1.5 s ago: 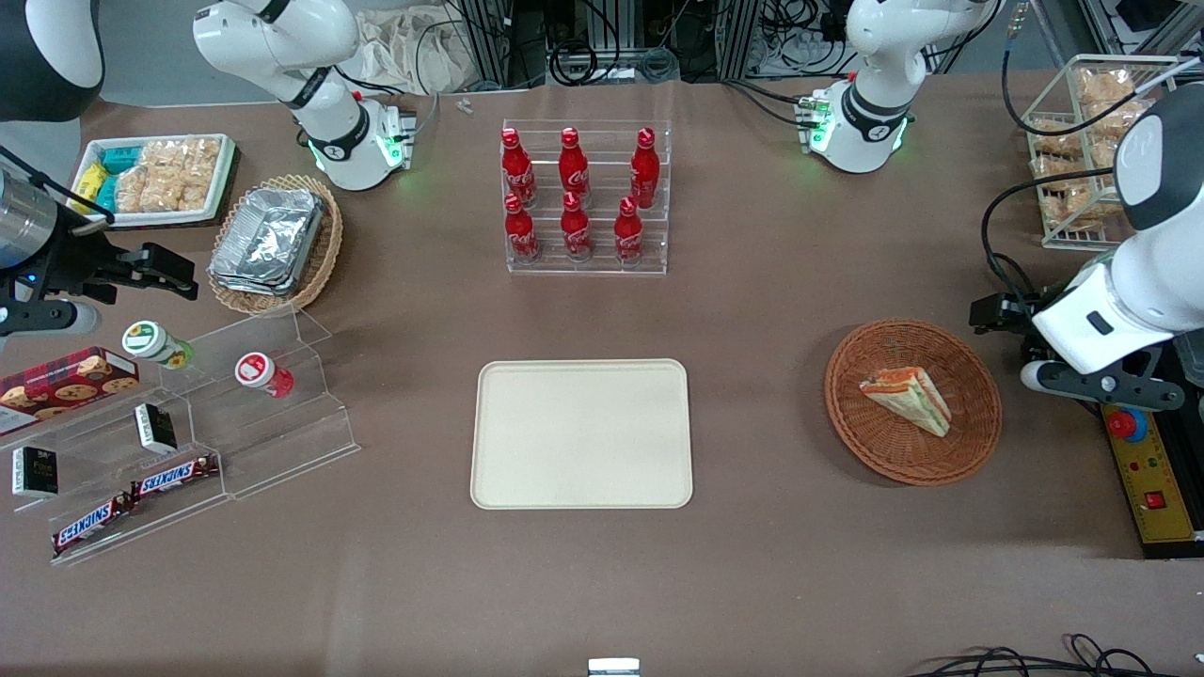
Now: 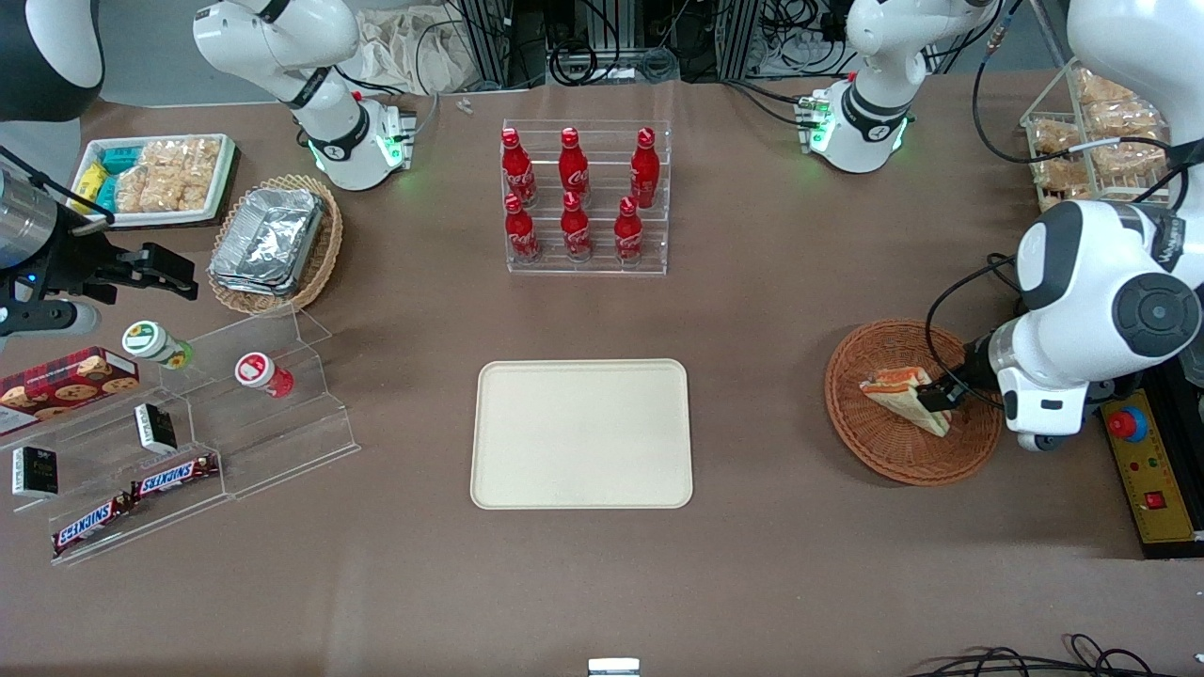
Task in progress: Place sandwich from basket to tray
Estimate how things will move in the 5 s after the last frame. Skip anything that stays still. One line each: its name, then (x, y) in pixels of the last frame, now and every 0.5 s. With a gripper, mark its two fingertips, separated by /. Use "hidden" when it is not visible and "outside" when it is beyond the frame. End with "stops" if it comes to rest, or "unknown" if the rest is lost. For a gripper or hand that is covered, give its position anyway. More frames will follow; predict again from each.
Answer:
wrapped triangular sandwich: (909, 399) (909, 399) (909, 399) (910, 398) (919, 395) (920, 397) (901, 410) hidden hidden (658, 438) (658, 438)
gripper: (932, 403)/(972, 363) (928, 414)/(952, 367) (924, 419)/(941, 371) (914, 416)/(929, 371) (917, 415)/(922, 393) (938, 406)/(944, 395) (820, 409)/(832, 405) (663, 432)/(672, 431) (641, 446)/(679, 443) (753, 442)/(814, 428) (876, 389)/(943, 372)

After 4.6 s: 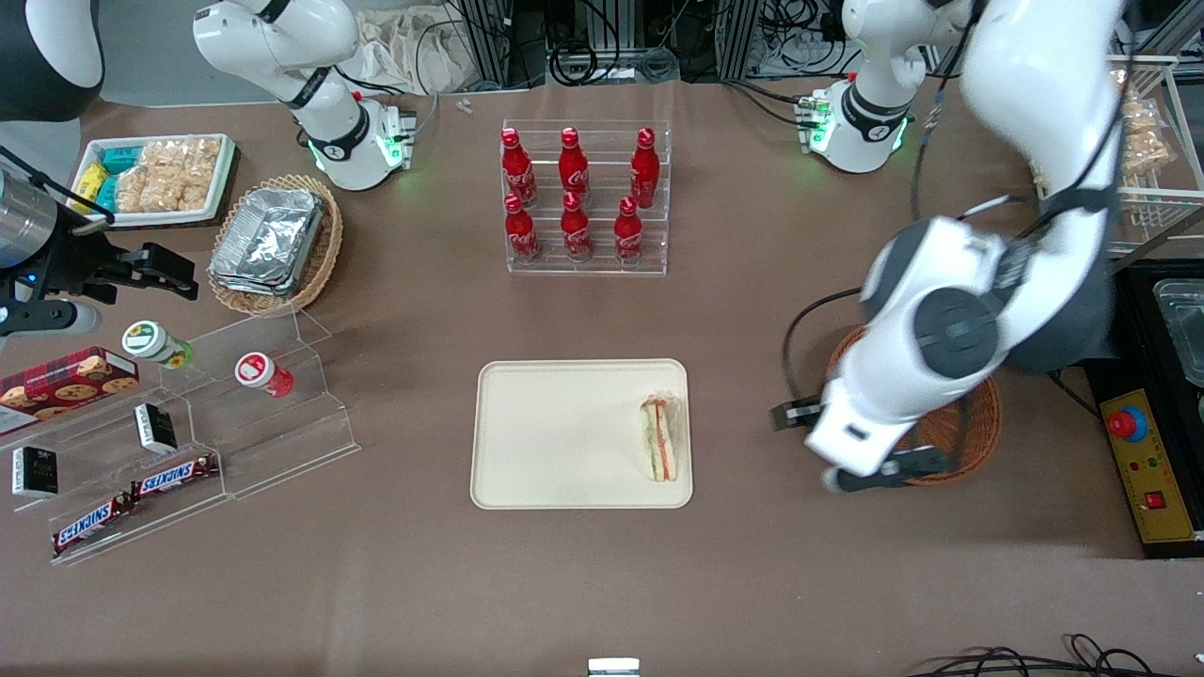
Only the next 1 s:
gripper: (793, 433)/(856, 418) (886, 381)/(953, 364) (920, 333)/(989, 324)

